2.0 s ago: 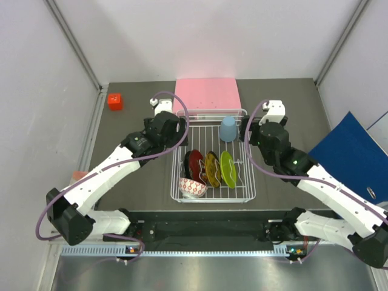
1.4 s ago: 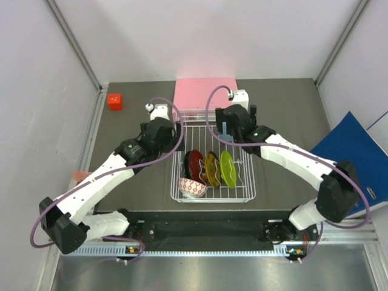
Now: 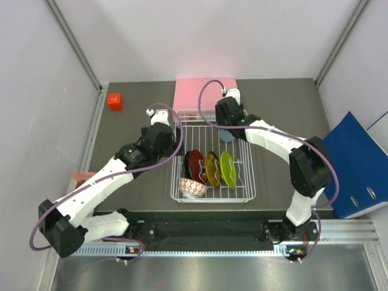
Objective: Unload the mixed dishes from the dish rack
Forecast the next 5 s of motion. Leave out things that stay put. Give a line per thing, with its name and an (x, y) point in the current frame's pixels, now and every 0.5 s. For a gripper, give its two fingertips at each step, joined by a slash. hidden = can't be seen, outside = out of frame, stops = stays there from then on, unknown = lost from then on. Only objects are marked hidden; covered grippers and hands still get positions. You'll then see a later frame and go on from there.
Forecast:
light blue cup: (228, 129) (228, 128) (221, 109) (211, 114) (207, 119) (202, 121) (193, 121) hidden (117, 130) stops
robot's left gripper: (159, 145)/(181, 145) (159, 145)/(181, 145) (160, 138)/(181, 135) (185, 125)/(195, 124) (192, 124)/(198, 124) (195, 124)/(197, 124) (190, 122)/(190, 122) (137, 113)/(137, 113) (123, 128)/(123, 128) (118, 125)/(120, 124) (122, 126)/(122, 126)
robot's right gripper: (221, 123)/(233, 121) (221, 121)/(234, 119) (225, 102)/(234, 103) (220, 108)/(220, 109) (220, 111)/(219, 111) (213, 116)/(212, 116) (210, 117)/(216, 119) (238, 115)/(254, 118) (244, 127)/(262, 129) stops

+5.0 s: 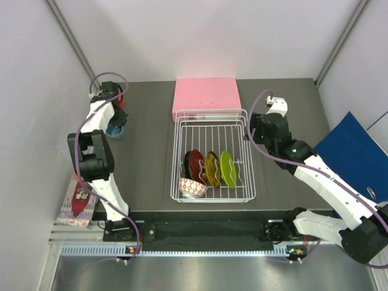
light blue cup: (115, 129) (118, 127) (121, 135) stops
robot's left gripper: (122, 126)/(122, 126) (125, 124)/(125, 124) (128, 131)/(130, 130) (124, 136)/(134, 126) (127, 111)/(141, 100) (168, 136)/(186, 136) (163, 148)/(186, 147) (163, 148)/(186, 146) (162, 150)/(185, 148) (163, 152)/(185, 150) (163, 153)/(186, 152)
robot's right gripper: (246, 129)/(264, 130) (243, 130)/(261, 131) (243, 130)/(260, 131) (241, 131)/(259, 132) (239, 132)/(257, 133) (244, 139)/(261, 139) (227, 161)/(241, 158) (221, 174)/(232, 170) (219, 175)/(226, 171) (220, 172)/(222, 171) (220, 171)/(221, 170)

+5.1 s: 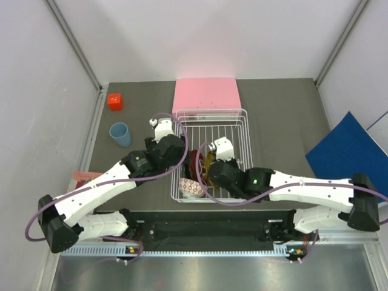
lime green plate: hidden (241, 140) (230, 151) (220, 161) (218, 162) (216, 162) (213, 163) (213, 164) (207, 155) (183, 117) (163, 95)
robot's left gripper: (163, 153)/(186, 151) (162, 146)/(185, 144) (162, 129)/(185, 127) (188, 134)/(205, 138) (190, 134)/(204, 137) (191, 150)/(204, 153) (195, 155)/(199, 157) (197, 155)/(198, 155) (191, 147)/(192, 147) (160, 106)/(160, 105) (144, 101)/(145, 101)
robot's right gripper: (221, 167)/(221, 166) (229, 151)/(230, 150) (222, 173)/(223, 173) (221, 182)/(221, 181) (220, 186)/(220, 186) (220, 181)/(220, 181) (215, 181)/(215, 180) (214, 182)/(214, 181) (214, 185)/(221, 163) (226, 147)/(253, 135) (222, 152)/(247, 143)

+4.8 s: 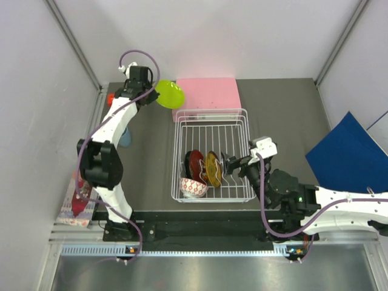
lime green plate: (169, 94) (150, 96) (155, 102) (154, 107) stops
yellow patterned plate: (213, 169) (213, 169) (213, 169) (213, 169) (213, 169) (213, 169) hidden hidden hidden hidden (223, 153)
robot's left gripper: (153, 97)/(154, 97) (137, 100)/(138, 100) (142, 106)/(143, 105) (134, 114)/(143, 107) (145, 96)/(159, 85) (159, 121)/(175, 113) (154, 128)/(170, 121) (155, 132)/(171, 125) (155, 133)/(171, 126) (156, 134)/(171, 127) (163, 128)/(178, 123)
robot's right gripper: (223, 150)/(249, 141) (222, 156)/(247, 147) (217, 159)/(242, 149) (216, 160)/(240, 149) (213, 164)/(236, 152) (205, 162)/(218, 153) (200, 170)/(211, 162) (203, 175)/(209, 171) (206, 175)/(207, 174) (211, 164)/(211, 163) (224, 169)/(224, 169)

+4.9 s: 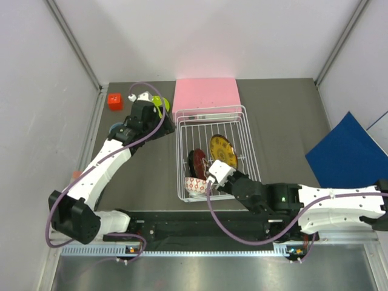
yellow patterned plate: (224, 153) (221, 153) (214, 158) (208, 162) (206, 163) (208, 163) (200, 146) (178, 113) (158, 101) (156, 104) (153, 107)
robot's left gripper: (159, 132)/(175, 126) (179, 128)/(194, 129) (181, 138)/(197, 142) (183, 138)/(199, 142) (191, 152)/(199, 155) (198, 151)/(198, 152) (194, 146)/(194, 146) (163, 111)/(163, 111) (142, 103)/(142, 103) (147, 110)/(147, 110) (143, 109)/(143, 109)
robot's right gripper: (221, 169)/(221, 168) (225, 170)/(225, 169) (219, 172)/(219, 172) (215, 177)/(215, 176) (213, 177)/(213, 177) (215, 176)/(215, 176) (215, 175)/(219, 158) (225, 142)/(253, 129) (225, 152)/(249, 142) (222, 156)/(245, 145) (214, 161)/(236, 149)

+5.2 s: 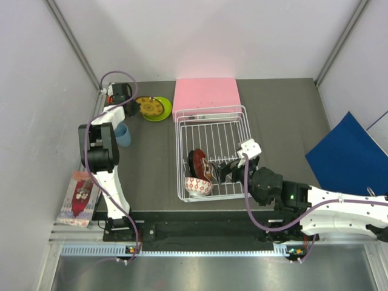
robot's left gripper: (138, 109)/(138, 109) (143, 110)/(143, 110) (146, 109)/(146, 109) (142, 111)/(149, 102) (142, 109)/(151, 100) (145, 114)/(155, 106) (178, 112)/(193, 109) (160, 135)/(175, 131) (158, 141)/(173, 137) (159, 144)/(173, 140) (160, 146)/(174, 142)
robot's right gripper: (213, 161)/(235, 149) (212, 162)/(234, 150) (212, 164)/(234, 152) (212, 164)/(234, 153) (212, 165)/(233, 153) (213, 166)/(234, 155) (210, 166)/(231, 154) (195, 164)/(212, 153) (194, 166)/(199, 163) (192, 168)/(196, 165) (192, 168)/(193, 167)

